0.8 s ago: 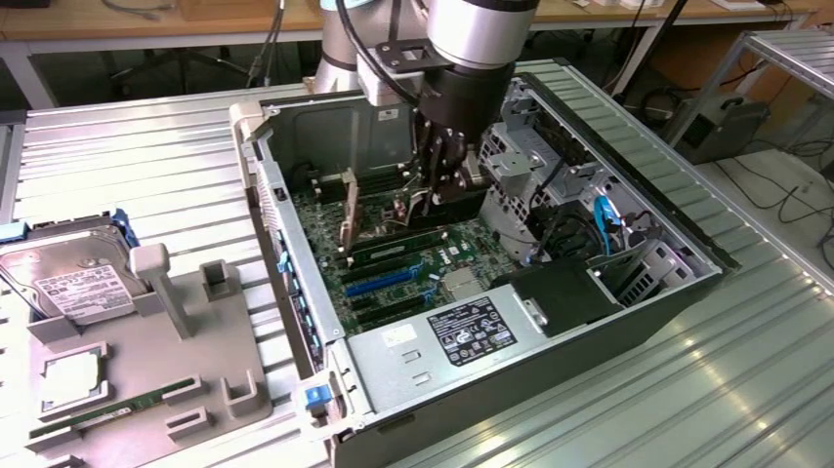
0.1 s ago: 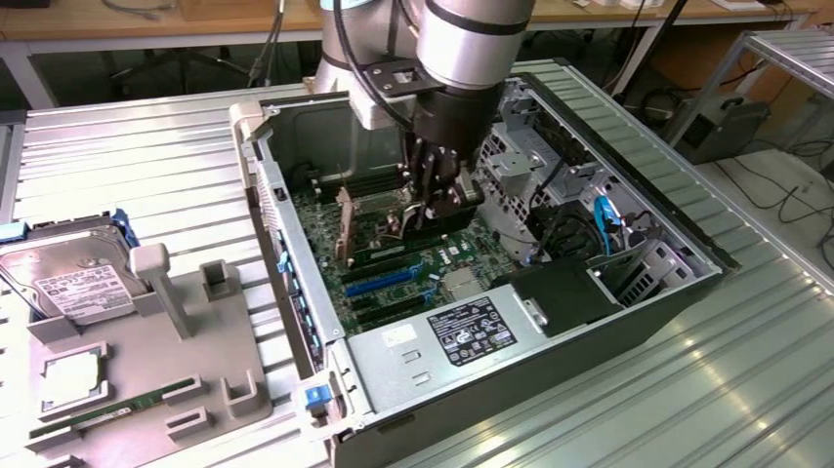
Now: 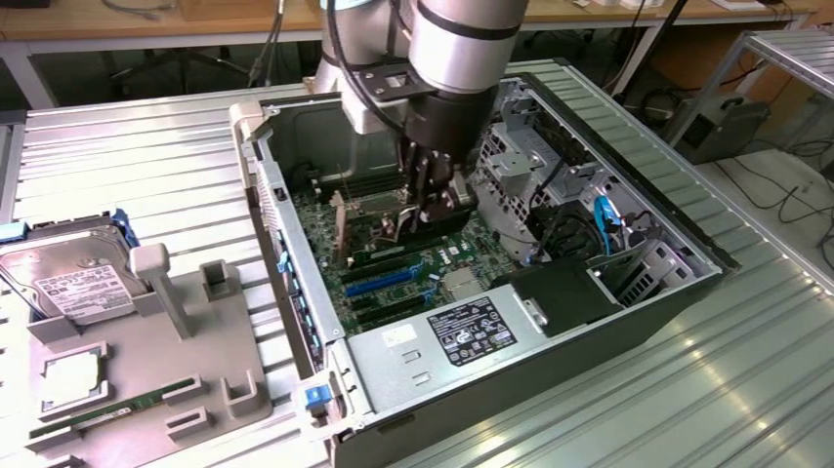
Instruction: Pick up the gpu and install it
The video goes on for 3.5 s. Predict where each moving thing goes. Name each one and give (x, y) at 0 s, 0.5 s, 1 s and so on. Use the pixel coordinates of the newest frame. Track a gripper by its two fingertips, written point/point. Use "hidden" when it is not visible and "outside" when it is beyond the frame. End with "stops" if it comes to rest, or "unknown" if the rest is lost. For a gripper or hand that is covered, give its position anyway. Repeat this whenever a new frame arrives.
graphics card with metal bracket: (404, 222) (393, 232) (385, 240) (379, 247) (379, 251) (379, 255) (378, 260) (378, 264)
gripper: (414, 215)/(421, 226) (399, 225)/(405, 236) (394, 231)/(400, 242) (391, 237)/(397, 248) (389, 242)/(395, 253) (389, 249)/(395, 260) stops

